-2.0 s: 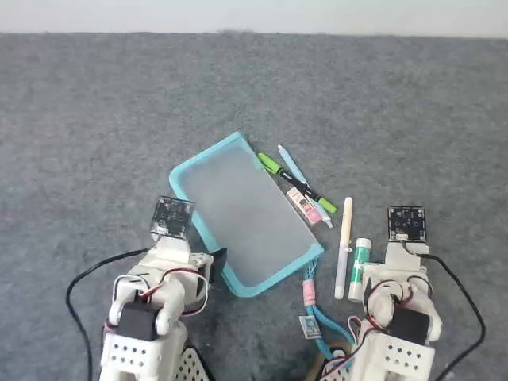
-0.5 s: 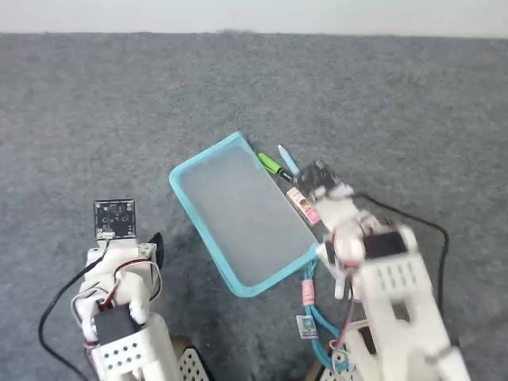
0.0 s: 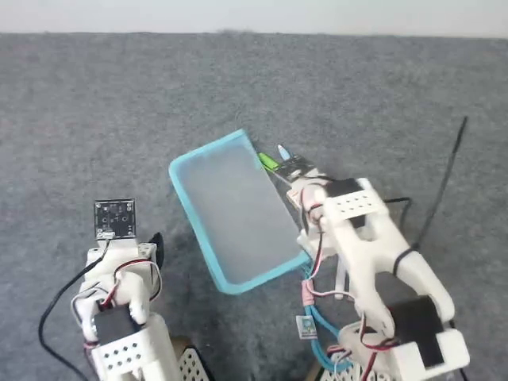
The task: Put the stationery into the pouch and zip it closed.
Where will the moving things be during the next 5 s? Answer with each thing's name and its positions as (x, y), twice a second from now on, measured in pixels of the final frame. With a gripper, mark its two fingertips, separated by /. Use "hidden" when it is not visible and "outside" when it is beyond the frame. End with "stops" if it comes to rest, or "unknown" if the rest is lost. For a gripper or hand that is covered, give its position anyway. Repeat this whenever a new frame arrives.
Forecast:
blue-edged mesh zipper pouch: (237, 213) (225, 206) (224, 207) (223, 208) (221, 209) (221, 217) (220, 221) (219, 221) (219, 220) (233, 210) (236, 202)
left gripper: (160, 233)/(156, 234) (160, 233)/(156, 234) (160, 233)/(156, 234) (160, 233)/(156, 234) (160, 233)/(156, 234) (160, 233)/(156, 234) (160, 233)/(156, 234) (160, 233)/(156, 234) (158, 229)/(155, 231) (153, 210)/(149, 212) (163, 174)/(156, 177)
right gripper: (307, 246)/(321, 237) (282, 221)/(298, 213) (288, 225)/(301, 219) (294, 230)/(303, 225) (300, 235)/(306, 232) (305, 236)/(311, 233) (304, 252)/(321, 244) (296, 265)/(311, 256) (299, 264)/(305, 261) (324, 221)/(331, 218) (324, 186)/(331, 183)

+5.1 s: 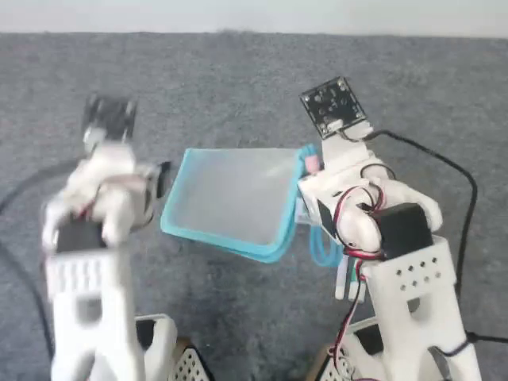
blue-edged mesh zipper pouch: (233, 202) (224, 159) (218, 147) (221, 155) (224, 162) (225, 157) (225, 157) (225, 156) (220, 150) (219, 144) (222, 134)
left gripper: (170, 162)/(161, 164) (247, 179)/(214, 169) (263, 191)/(222, 175) (238, 195)/(198, 179) (214, 199)/(173, 183) (237, 215)/(193, 189) (239, 212)/(193, 187) (247, 214)/(202, 187) (244, 200)/(194, 179) (238, 193)/(187, 176) (226, 187)/(174, 175)
right gripper: (316, 182)/(323, 179) (277, 122)/(285, 119) (258, 128)/(266, 124) (263, 170)/(270, 166) (268, 212)/(275, 208) (265, 203)/(271, 198) (265, 203)/(271, 198) (265, 207)/(271, 202) (264, 204)/(270, 199) (266, 210)/(273, 205) (272, 225)/(278, 221)

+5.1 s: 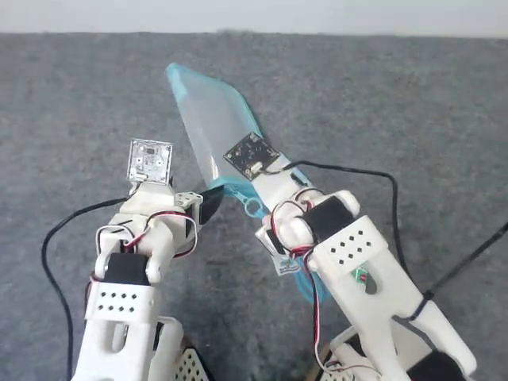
blue-edged mesh zipper pouch: (223, 132) (228, 133) (228, 134) (226, 134) (227, 134) (227, 136) (231, 139) (250, 152) (289, 193) (229, 164) (201, 152)
left gripper: (224, 186)/(171, 175) (222, 184)/(170, 173) (220, 181)/(168, 171) (218, 178)/(166, 169) (217, 177)/(166, 169) (217, 177)/(166, 169) (219, 177)/(167, 170) (218, 180)/(169, 173) (200, 175)/(170, 173) (150, 174)/(141, 176) (132, 175)/(126, 177)
right gripper: (273, 229)/(279, 224) (261, 235)/(267, 230) (251, 239)/(257, 234) (243, 237)/(250, 232) (244, 233)/(251, 228) (249, 229)/(256, 225) (260, 218)/(266, 213) (252, 225)/(258, 220) (239, 244)/(245, 240) (252, 230)/(257, 225) (286, 204)/(291, 200)

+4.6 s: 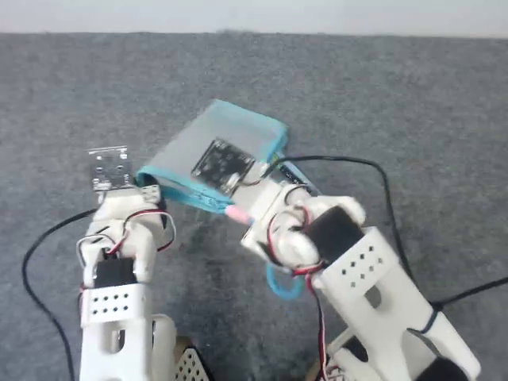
blue-edged mesh zipper pouch: (214, 156) (198, 151) (204, 149) (210, 148) (214, 147) (214, 147) (214, 147) (214, 147) (223, 145) (235, 143) (234, 142)
green and white glue stick: hidden (360, 270) (360, 270) (360, 270) (362, 256) (367, 227) (370, 222) (372, 217) (334, 213) (282, 211) hidden
left gripper: (140, 175)/(133, 176) (130, 175)/(125, 177) (142, 176)/(136, 179) (153, 178)/(148, 180) (160, 179)/(155, 181) (160, 179)/(155, 181) (160, 179)/(155, 181) (160, 179)/(155, 181) (175, 180)/(170, 181) (196, 180)/(191, 182) (202, 181)/(196, 182)
right gripper: (255, 225)/(260, 221) (294, 199)/(299, 194) (317, 218)/(326, 215) (340, 236)/(354, 236) (356, 234)/(371, 234) (359, 207)/(375, 206) (362, 214)/(378, 213) (364, 222)/(382, 220) (330, 224)/(346, 219) (278, 217)/(291, 207) (256, 185)/(268, 175)

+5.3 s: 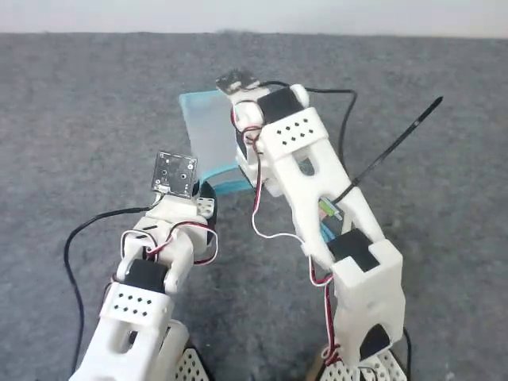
blue-edged mesh zipper pouch: (233, 142) (226, 141) (214, 142) stops
green and white glue stick: hidden (195, 125) (185, 114) stops
cream and lilac pen: (344, 247) (344, 247) (344, 247) (344, 247) (349, 228) (354, 207) (352, 202) (352, 202) (364, 196) (287, 211) (264, 209)
left gripper: (205, 181)/(199, 182) (203, 181)/(197, 182) (169, 179)/(164, 179) (169, 179)/(164, 179) (169, 181)/(164, 182) stops
right gripper: (242, 165)/(255, 156) (231, 160)/(251, 150) (294, 185)/(317, 174) (322, 231)/(345, 223) (342, 225)/(358, 221) (349, 206)/(362, 205) (347, 204)/(365, 202) (349, 215)/(360, 214) (361, 208)/(371, 206) (293, 224)/(301, 216) (270, 220)/(277, 213)

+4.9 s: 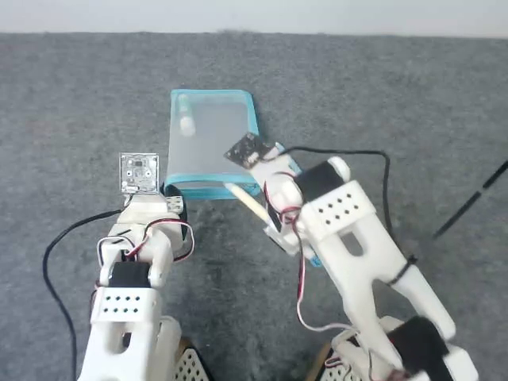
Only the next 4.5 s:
blue-edged mesh zipper pouch: (214, 144) (207, 143) (196, 140) stops
green and white glue stick: (185, 115) (179, 115) (166, 115) (169, 113) (173, 108) (175, 102) stops
cream and lilac pen: (268, 216) (250, 188) (242, 201) (247, 228) (248, 233) (247, 235) (252, 233) (278, 214) (281, 216) (273, 209)
right gripper: (275, 229)/(283, 221) (250, 188)/(260, 178) (232, 165)/(252, 150) (248, 192)/(267, 176) (274, 236)/(284, 216) (268, 242)/(267, 223) (268, 235)/(268, 227) (279, 221)/(286, 213) (285, 225)/(292, 217) (280, 221)/(287, 213)

